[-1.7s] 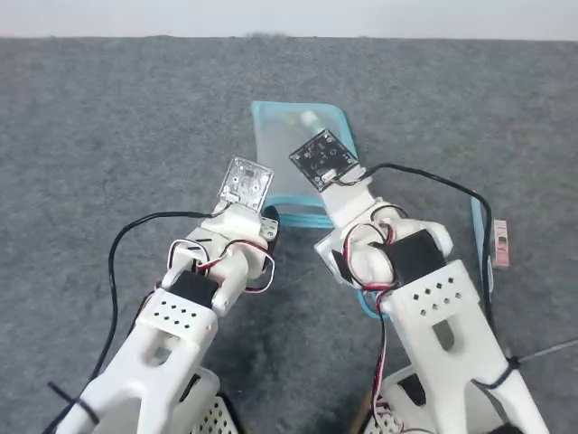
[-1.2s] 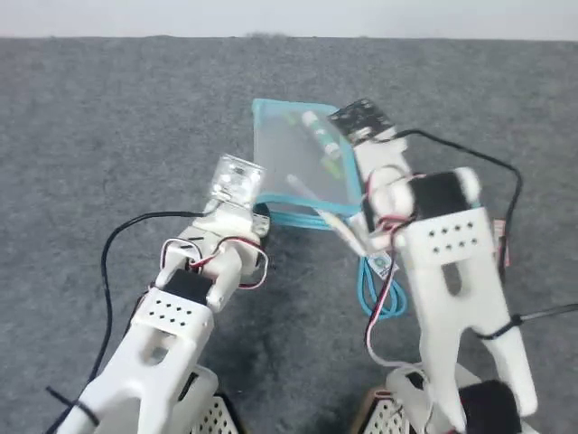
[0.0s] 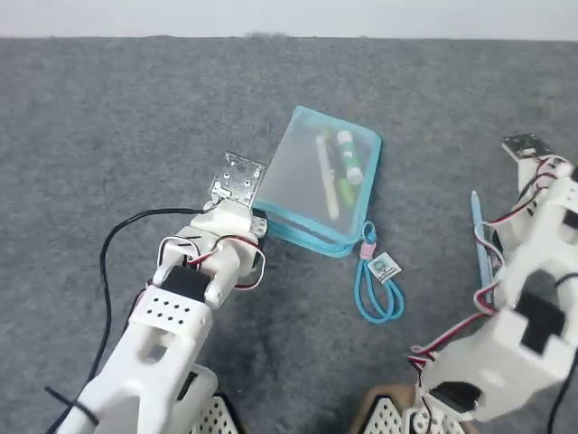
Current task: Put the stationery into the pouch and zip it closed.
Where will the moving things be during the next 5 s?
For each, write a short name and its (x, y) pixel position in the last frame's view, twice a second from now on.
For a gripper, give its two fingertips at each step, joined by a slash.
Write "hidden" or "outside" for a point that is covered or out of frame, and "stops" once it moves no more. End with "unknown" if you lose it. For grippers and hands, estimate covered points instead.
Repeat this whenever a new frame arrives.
translucent zip pouch with blue trim: (318, 182) (318, 182) (322, 181) (326, 180) (323, 175) (311, 164) stops
cream white pen: (327, 177) (327, 177) (330, 176) (334, 175) (326, 166) (303, 147) (293, 142) (296, 145) stops
pink eraser: hidden hidden hidden hidden (333, 233) (334, 210) hidden (300, 163) stops
light blue pen: (481, 247) (481, 247) (481, 247) (481, 247) (481, 247) (481, 247) (481, 247) hidden (481, 247) (477, 246) (461, 245)
green and white glue stick: (350, 157) (350, 157) (352, 156) (355, 154) (357, 153) hidden hidden (317, 132) stops
green-capped pen: (339, 168) (339, 168) (340, 167) (343, 165) (344, 164) hidden hidden (309, 146) stops
left gripper: (256, 204)/(262, 207) (256, 206)/(262, 209) (262, 207)/(267, 210) (268, 209)/(273, 212) (274, 209)/(279, 212) (278, 209)/(283, 211) (279, 207)/(284, 210) (272, 207)/(277, 210) stops
right gripper: (493, 244)/(523, 237) (492, 240)/(510, 236) (437, 240)/(452, 235) (368, 241)/(382, 235) (326, 232)/(340, 225) (323, 209)/(339, 200) (335, 198)/(360, 184) (442, 217)/(469, 207) (475, 261)/(504, 254) (473, 268)/(487, 264) (471, 266)/(480, 260)

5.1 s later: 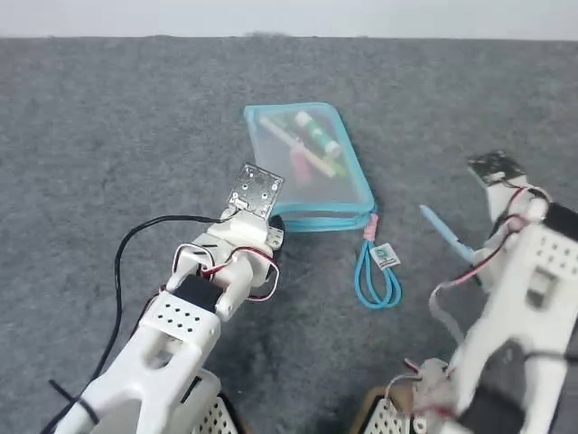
translucent zip pouch with blue trim: (309, 166) (309, 166) (309, 166) (309, 166) (304, 165) (299, 163) (294, 161) (298, 165) (301, 168) (300, 168) (294, 165)
cream white pen: (297, 146) (297, 146) (297, 146) (297, 146) (292, 145) (287, 143) (282, 142) (288, 144) (293, 146) (291, 146) (282, 143)
pink eraser: (300, 165) (300, 165) (300, 165) (300, 165) (297, 161) (295, 157) (293, 153) (296, 156) (298, 158) (297, 158) (291, 156)
light blue pen: (458, 245) (413, 246) (356, 252) (340, 226) (325, 208) (309, 190) (294, 172) (298, 175) (301, 178) (300, 178) (295, 175)
green and white glue stick: (318, 134) (318, 134) (318, 134) (318, 134) (313, 133) (308, 131) (303, 130) (310, 133) (316, 136) (314, 135) (305, 132)
green-capped pen: (310, 147) (310, 147) (310, 147) (310, 147) (305, 146) (301, 144) (296, 142) (303, 145) (308, 147) (306, 147) (296, 143)
left gripper: (272, 210)/(277, 212) (272, 210)/(277, 212) (272, 210)/(277, 212) (272, 210)/(277, 212) (265, 207)/(270, 209) (258, 204)/(263, 206) (251, 201)/(256, 203) (252, 205)/(257, 207) stops
right gripper: (471, 265)/(480, 259) (433, 270)/(441, 263) (385, 276)/(391, 268) (357, 243)/(364, 236) (360, 226)/(373, 217) (364, 208)/(382, 198) (368, 191)/(391, 179) (380, 216)/(403, 205) (381, 237)/(404, 226) (345, 238)/(366, 225) (345, 235)/(361, 226)

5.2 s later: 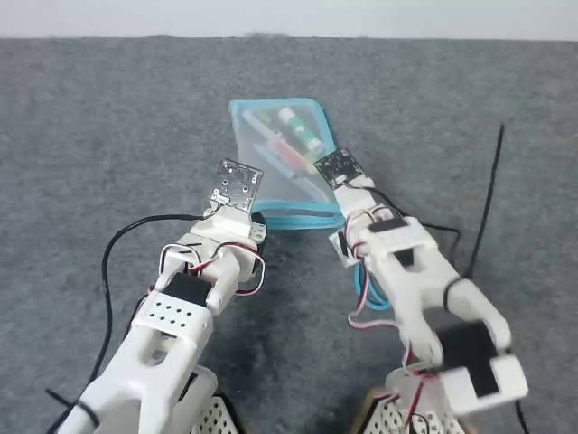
translucent zip pouch with blue trim: (292, 164) (293, 162) (294, 161) (323, 183) (338, 195) (330, 191) (327, 190) (326, 189) (322, 184) (317, 172) (311, 157)
cream white pen: (279, 142) (280, 141) (281, 140) (327, 163) (349, 176) (336, 172) (331, 170) (330, 169) (327, 166) (327, 165) hidden
pink eraser: (288, 155) (289, 152) (291, 150) (323, 168) (338, 174) (327, 163) (322, 158) (321, 158) (319, 155) (319, 153) hidden
light blue pen: (293, 175) (294, 172) (294, 169) (312, 192) (320, 204) (313, 199) (311, 197) (310, 196) (311, 192) (312, 187) hidden
green and white glue stick: (301, 130) (302, 129) (303, 128) (353, 159) (378, 176) (364, 172) (359, 170) (357, 169) (355, 166) (351, 160) (346, 152)
green-capped pen: (293, 142) (294, 141) (295, 139) (340, 165) (361, 180) (346, 177) (340, 176) (339, 175) (338, 172) (338, 170) hidden
left gripper: (253, 207)/(258, 210) (252, 207)/(258, 209) (252, 206)/(257, 209) (252, 204)/(257, 207) (252, 203)/(257, 206) (251, 202)/(256, 205) (250, 202)/(256, 204) (250, 202)/(256, 204) (248, 200)/(254, 203) (239, 197)/(253, 201) (233, 199)/(266, 210)
right gripper: (345, 234)/(359, 226) (345, 227)/(357, 219) (344, 219)/(355, 212) (299, 254)/(308, 246) (278, 275)/(289, 264) (293, 276)/(313, 255) (307, 280)/(342, 241) (310, 276)/(346, 223) (311, 253)/(338, 212) (317, 222)/(331, 205) (316, 201)/(324, 194)

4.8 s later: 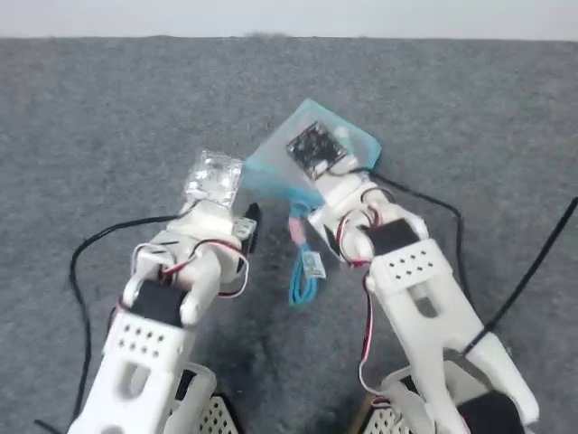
translucent zip pouch with blue trim: (312, 159) (309, 155) (301, 177) (301, 180) (301, 182) (302, 180) (314, 177) (338, 174) (355, 176) (376, 188) (371, 193)
cream white pen: hidden hidden hidden hidden hidden hidden hidden (345, 160) (356, 163) (377, 169) (376, 168)
pink eraser: hidden hidden hidden hidden hidden hidden (310, 152) (333, 144) (343, 146) (366, 156) (365, 156)
light blue pen: hidden hidden hidden hidden hidden hidden hidden (335, 181) (351, 183) (372, 194) (369, 197)
green and white glue stick: (346, 152) hidden (343, 174) (342, 176) (341, 178) (343, 177) (353, 169) (369, 158) (379, 158) (402, 168) (402, 166)
left gripper: (228, 195)/(256, 203) (239, 205)/(283, 222) (269, 221)/(310, 242) (274, 226)/(296, 238) (272, 228)/(280, 232) (246, 218)/(254, 221) (233, 212)/(241, 215) (232, 211)/(240, 214) (241, 214)/(253, 218) (258, 222)/(287, 231) (274, 230)/(315, 251)
right gripper: (317, 205)/(325, 198) (315, 195)/(322, 188) (306, 221)/(313, 213) (307, 226)/(314, 218) (307, 230)/(314, 222) (310, 229)/(317, 222) (328, 229)/(336, 222) (361, 229)/(368, 222) (382, 236)/(390, 230) (394, 251)/(402, 245) (390, 256)/(404, 248)

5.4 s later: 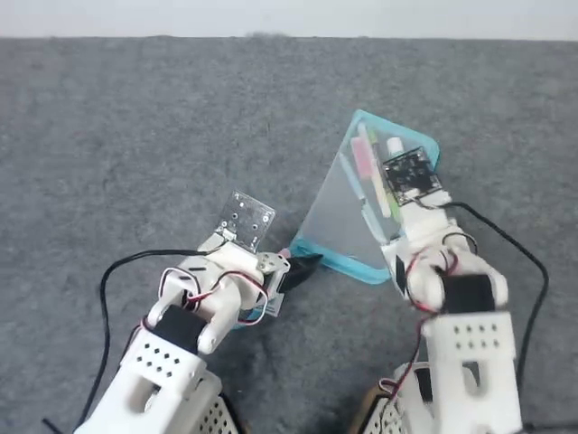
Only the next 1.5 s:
left gripper: (275, 231)/(323, 256) (191, 189)/(205, 190) (176, 218)/(184, 219) (180, 250)/(188, 252)
right gripper: (391, 250)/(413, 238) (397, 244)/(409, 239) (389, 278)/(397, 273) (415, 301)/(423, 298)

